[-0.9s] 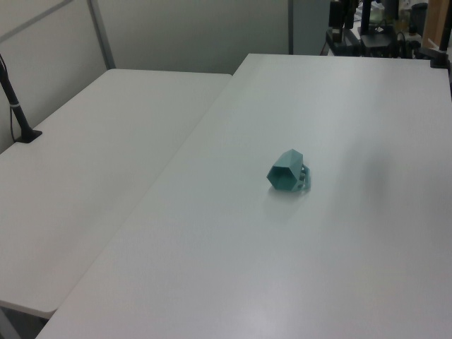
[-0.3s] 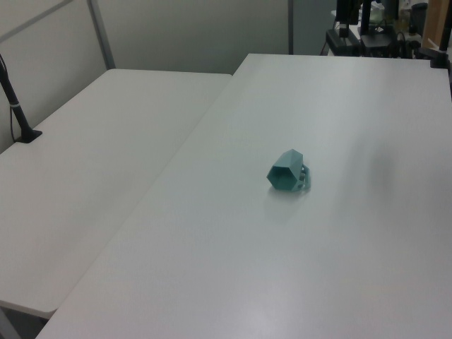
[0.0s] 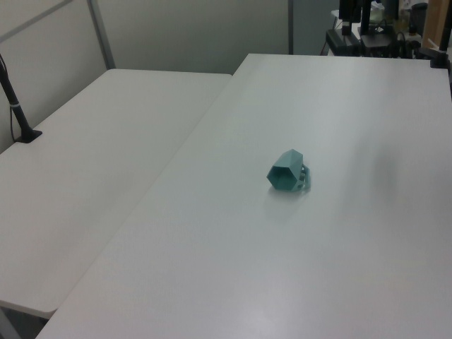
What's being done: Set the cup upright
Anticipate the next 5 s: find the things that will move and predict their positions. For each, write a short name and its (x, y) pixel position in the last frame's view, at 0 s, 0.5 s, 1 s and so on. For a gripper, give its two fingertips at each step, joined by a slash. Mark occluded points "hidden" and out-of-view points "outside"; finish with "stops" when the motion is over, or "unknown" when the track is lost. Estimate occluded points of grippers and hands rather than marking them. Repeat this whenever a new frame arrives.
gripper: (356, 21)/(347, 33) (356, 23)/(347, 35) (345, 36)/(338, 49) (327, 50)/(320, 65) (312, 81)/(302, 102) (294, 109)/(283, 138) (282, 122)/(273, 154) (282, 141)/(276, 175) (282, 142)/(276, 176) (284, 153)/(279, 185) (288, 156)/(285, 185)

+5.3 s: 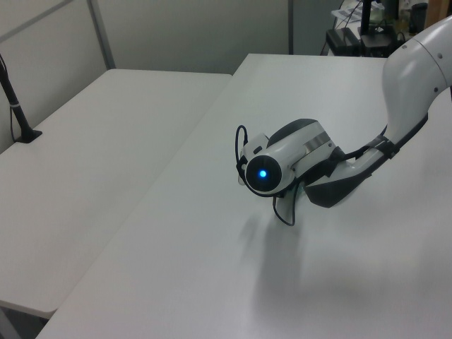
teal hexagonal cup: (288, 171) (288, 171) (288, 171) (286, 168) (277, 141) (286, 128) (299, 119) (302, 127) (303, 135) (305, 141) (305, 141)
gripper: (287, 157)/(284, 180) (284, 156)/(284, 161) (284, 157)/(284, 161) (288, 154)/(288, 156) (283, 130)/(283, 131) (290, 114)/(289, 114) (309, 110)/(309, 110) (310, 120)/(309, 121) (312, 128)/(311, 128) (313, 131)/(310, 133) (318, 115)/(302, 125)

